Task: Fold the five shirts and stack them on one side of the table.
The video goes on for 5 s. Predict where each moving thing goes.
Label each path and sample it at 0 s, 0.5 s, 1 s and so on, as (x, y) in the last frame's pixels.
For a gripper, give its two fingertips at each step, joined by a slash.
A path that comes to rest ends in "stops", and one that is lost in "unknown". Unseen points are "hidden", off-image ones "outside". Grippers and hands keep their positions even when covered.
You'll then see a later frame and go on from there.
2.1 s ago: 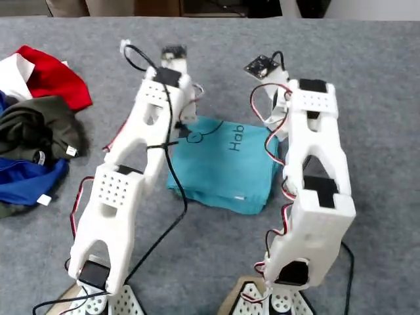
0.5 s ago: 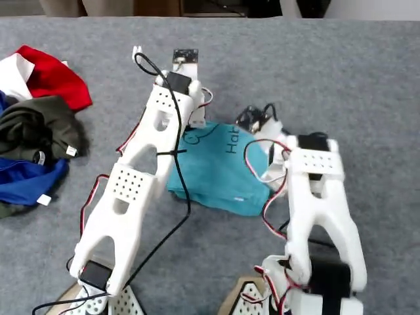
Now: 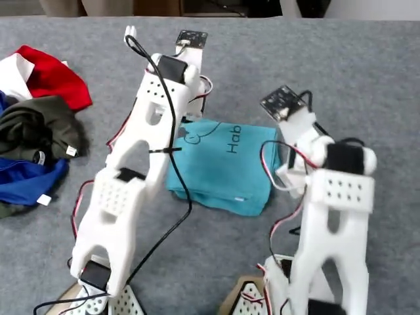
teal printed shirt: (223, 166) (223, 166) (223, 166) (223, 166) (223, 166) (228, 164) (295, 183) (350, 223) (368, 249) (373, 257) (373, 257)
left gripper: (183, 125)/(176, 118) (136, 167)/(127, 159) (90, 183)/(85, 176) (81, 185)/(77, 178) (83, 189)/(79, 183) (84, 190)/(79, 184) (76, 191)/(71, 185) (70, 192)/(66, 186) (70, 192)/(66, 186) (69, 189)/(64, 183) (65, 182)/(60, 175)
right gripper: (298, 187)/(289, 179) (303, 219)/(296, 209) (268, 202)/(267, 184) (256, 199)/(259, 181) (248, 194)/(250, 186) (257, 188)/(259, 183) (328, 202)/(331, 198) (392, 252)/(395, 248) outside outside (387, 240)/(390, 228)

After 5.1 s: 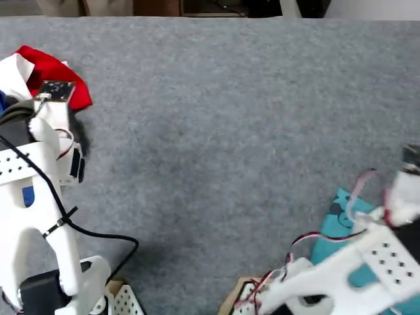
royal blue shirt: (23, 170) (23, 170) (23, 170) (23, 170) (23, 170) (23, 170) (23, 170) (22, 170) (12, 156) (24, 93) (122, 119)
dark olive shirt: (36, 139) (36, 139) (36, 139) (36, 139) (36, 139) (36, 139) (36, 139) (36, 140) (36, 142) (37, 147) (35, 151)
left gripper: (64, 180)/(60, 174) (52, 183)/(47, 176) (47, 182)/(41, 174) outside outside outside outside outside outside (8, 66)/(4, 62) (122, 99)/(118, 95)
right gripper: (387, 240)/(390, 228) (293, 214)/(293, 203) (227, 179)/(225, 170) (203, 143)/(199, 134) (202, 139)/(197, 129) (201, 138)/(197, 129) (209, 136)/(205, 126) (214, 134)/(210, 125) (223, 130)/(220, 121) (257, 123)/(256, 114) (301, 126)/(297, 117)

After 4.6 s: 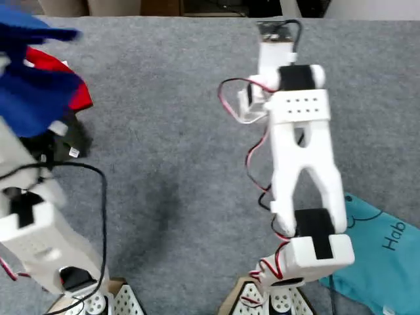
royal blue shirt: (30, 75) (146, 129) (175, 179) (174, 176) (174, 174) (177, 168) (201, 148) (225, 134) (230, 133) stops
left gripper: (8, 66)/(4, 62) (150, 107)/(147, 103) (171, 148)/(167, 140) (66, 189)/(63, 180) (23, 220)/(16, 211) (56, 233)/(48, 227) (63, 232)/(54, 227) (77, 217)/(69, 211) (125, 182)/(120, 171) (183, 164)/(184, 151) (199, 146)/(199, 138)
right gripper: (266, 121)/(266, 112) (309, 127)/(304, 118) (322, 127)/(315, 119) (233, 157)/(221, 154) (168, 182)/(151, 189) (194, 168)/(188, 168) (256, 142)/(252, 139) (297, 121)/(293, 117) (331, 128)/(323, 121) (342, 145)/(333, 138) (345, 144)/(337, 136)

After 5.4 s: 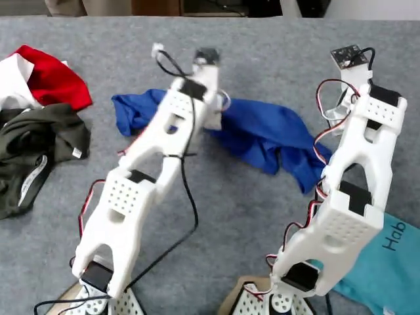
royal blue shirt: (230, 130) (220, 119) (202, 111) (205, 115) (209, 115) (211, 116) (209, 116) (209, 116) (211, 117) (231, 123) (267, 128)
left gripper: (203, 131)/(201, 127) (163, 72)/(160, 68) (145, 64)/(142, 60) (150, 63)/(146, 59) (152, 68)/(149, 64) (160, 70)/(157, 66) (157, 69)/(153, 65) (153, 72)/(151, 65) (154, 83)/(154, 66) (171, 84)/(151, 65) (153, 81)/(140, 75)
right gripper: (347, 138)/(341, 130) (345, 126)/(338, 118) (274, 134)/(262, 125) (234, 125)/(221, 114) (264, 114)/(257, 101) (266, 121)/(257, 109) (246, 145)/(238, 132) (237, 149)/(230, 137) (250, 113)/(245, 110) (292, 111)/(287, 111) (335, 138)/(331, 136)

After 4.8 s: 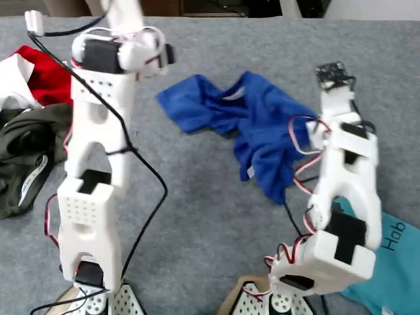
royal blue shirt: (253, 125) (289, 132) (289, 133) (289, 133) (289, 133) (289, 133) (293, 130) (297, 126) (256, 111) (223, 119) (209, 127)
left gripper: (165, 73)/(151, 66) (135, 94)/(123, 89) (99, 103)/(83, 100) (102, 137)/(79, 133) (109, 163)/(82, 156) (109, 165)/(82, 158) (110, 167)/(84, 160) (112, 171)/(87, 164) (131, 172)/(105, 167) (125, 176)/(97, 177) (121, 191)/(101, 187)
right gripper: (324, 126)/(319, 125) (352, 156)/(348, 154) (318, 138)/(307, 131) (241, 109)/(229, 100) (222, 111)/(210, 100) (217, 107)/(210, 102) (230, 88)/(224, 85) (247, 66)/(242, 63) (241, 19)/(235, 16) (214, 8)/(209, 6) (211, 28)/(206, 26)

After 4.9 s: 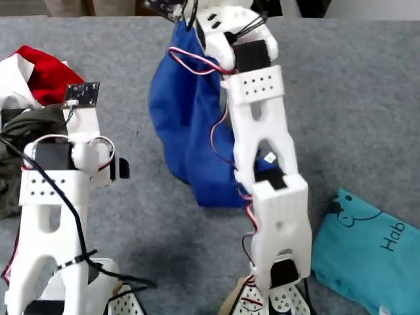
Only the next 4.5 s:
royal blue shirt: (206, 127) (219, 128) (228, 132) (225, 133) (202, 129) (194, 128) (198, 129) stops
left gripper: (112, 188)/(90, 185) (158, 203)/(143, 193) (188, 205)/(183, 197) (174, 179)/(172, 175) (135, 149)/(131, 144) (132, 147)/(126, 139) (152, 163)/(146, 151) (159, 180)/(160, 167) (159, 190)/(162, 179) (152, 185)/(152, 180)
right gripper: (199, 23)/(195, 20) (257, 49)/(252, 47) (303, 69)/(299, 67) (320, 77)/(315, 74) (320, 78)/(315, 75) (317, 80)/(312, 77) (313, 82)/(308, 79) stops

